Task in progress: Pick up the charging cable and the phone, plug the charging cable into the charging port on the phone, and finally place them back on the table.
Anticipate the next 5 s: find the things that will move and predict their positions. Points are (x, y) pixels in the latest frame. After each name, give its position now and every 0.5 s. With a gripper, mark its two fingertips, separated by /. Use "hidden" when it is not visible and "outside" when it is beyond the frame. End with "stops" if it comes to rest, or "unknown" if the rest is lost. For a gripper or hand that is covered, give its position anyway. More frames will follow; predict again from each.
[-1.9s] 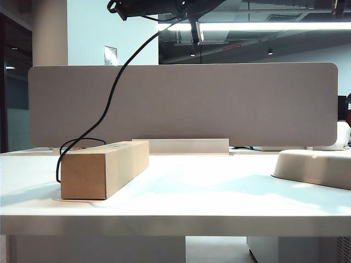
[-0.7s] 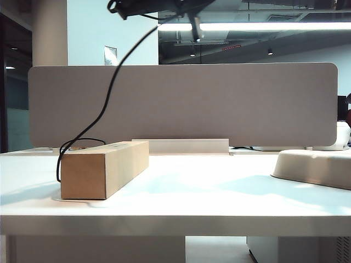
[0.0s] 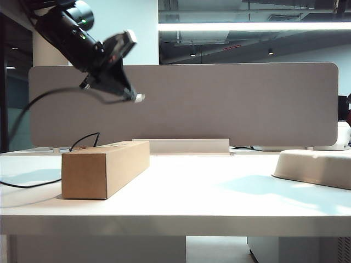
black charging cable: (26, 108) (47, 153) (47, 173) (48, 162) (48, 155) (49, 155) (68, 134) (89, 121) (99, 116) (101, 115) (102, 113)
robot's left gripper: (133, 97)/(135, 96) (141, 144)/(142, 145) (135, 148)/(138, 150) (145, 146)/(148, 148) (144, 150)/(148, 152) (146, 152)/(148, 153) (188, 96)/(190, 94) outside outside outside outside

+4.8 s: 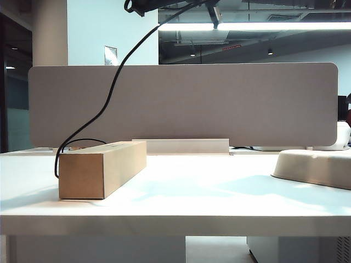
black charging cable: (102, 112) (102, 114) (102, 116) (102, 116) (102, 115) (103, 116) (100, 116) (93, 115) (99, 115) (102, 115) (109, 113)

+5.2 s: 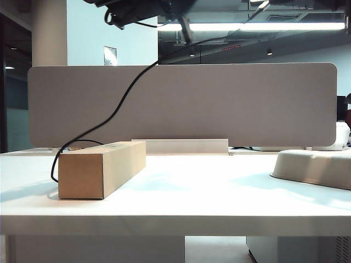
black charging cable: (117, 111) (137, 144) (153, 170) (153, 184) (154, 191) (154, 188) stops
black smartphone: (269, 1) (290, 49) (308, 96) (314, 128) (320, 152) (323, 159) (325, 163) stops
robot's left gripper: outside outside (168, 4)/(169, 1) (131, 60)/(132, 59) (104, 57)/(106, 57) (103, 59)/(105, 59) (102, 60)/(104, 60) (98, 54)/(100, 54) (86, 29)/(88, 29) (86, 31)/(88, 30) (81, 26)/(83, 25)
robot's right gripper: outside (298, 60)/(300, 62) (313, 95)/(315, 97) (326, 130)/(329, 132) (329, 156)/(332, 158) (336, 163)/outside (332, 163)/outside (337, 136)/outside outside outside outside

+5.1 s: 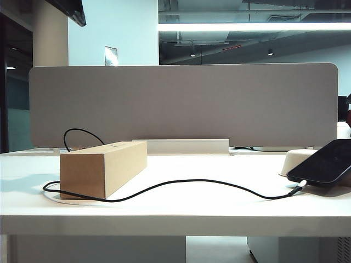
robot's left gripper: (80, 24)/(82, 23) (76, 14)/(78, 14) (75, 15)/(77, 15) (75, 15)/(77, 15) (77, 14)/(79, 13) outside (0, 3)/(3, 3) outside outside outside outside

